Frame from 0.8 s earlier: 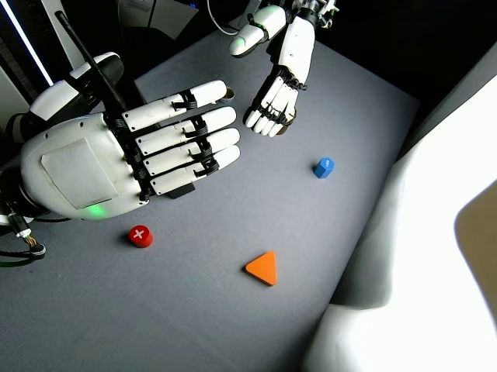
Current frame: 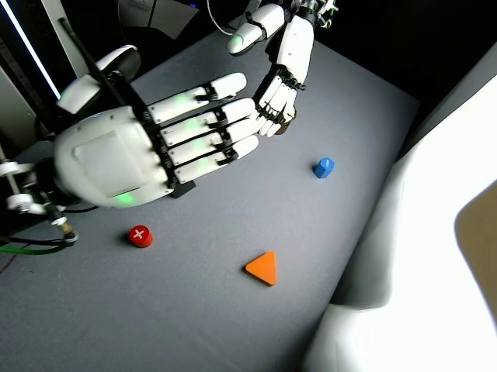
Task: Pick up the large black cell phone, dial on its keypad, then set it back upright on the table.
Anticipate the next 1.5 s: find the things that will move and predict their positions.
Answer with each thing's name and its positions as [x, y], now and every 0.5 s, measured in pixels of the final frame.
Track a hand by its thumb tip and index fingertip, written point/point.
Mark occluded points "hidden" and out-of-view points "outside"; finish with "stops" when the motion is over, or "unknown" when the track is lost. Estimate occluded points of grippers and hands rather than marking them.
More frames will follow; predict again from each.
large black cell phone: [151, 139] [158, 135] [168, 131] [169, 130]
left robot hand: [133, 53]/[244, 80] [147, 46]/[259, 70] [163, 39]/[274, 64] [165, 36]/[277, 60]

